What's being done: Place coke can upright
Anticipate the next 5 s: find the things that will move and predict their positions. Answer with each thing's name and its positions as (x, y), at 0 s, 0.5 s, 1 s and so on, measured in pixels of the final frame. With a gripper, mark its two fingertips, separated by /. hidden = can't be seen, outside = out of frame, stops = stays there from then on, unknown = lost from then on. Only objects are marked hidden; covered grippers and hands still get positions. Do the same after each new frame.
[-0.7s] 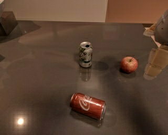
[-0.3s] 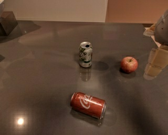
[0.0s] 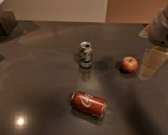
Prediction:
red coke can: (89, 104) (88, 105) (88, 106) (88, 106) (88, 105) (88, 106) (88, 106) (89, 105) (90, 102) (91, 95) (94, 85)
robot gripper: (143, 79)/(140, 35) (125, 84)/(123, 43) (110, 92)/(110, 51) (97, 101)/(99, 59) (87, 112)/(90, 70) (81, 119)/(85, 78) (78, 123)/(83, 83) (78, 121)/(83, 89) (82, 110)/(85, 97) (83, 103)/(86, 90) (84, 91)/(88, 78)

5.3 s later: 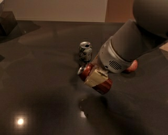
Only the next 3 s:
red coke can: (95, 79) (95, 77) (92, 78) (91, 80) (93, 84) (95, 87) (97, 89)
robot gripper: (85, 83)/(89, 70) (87, 81)/(90, 66) (85, 82)/(89, 65) (86, 85)/(89, 66) (89, 90)/(92, 69) (91, 93)/(94, 73) (93, 95)/(96, 75)

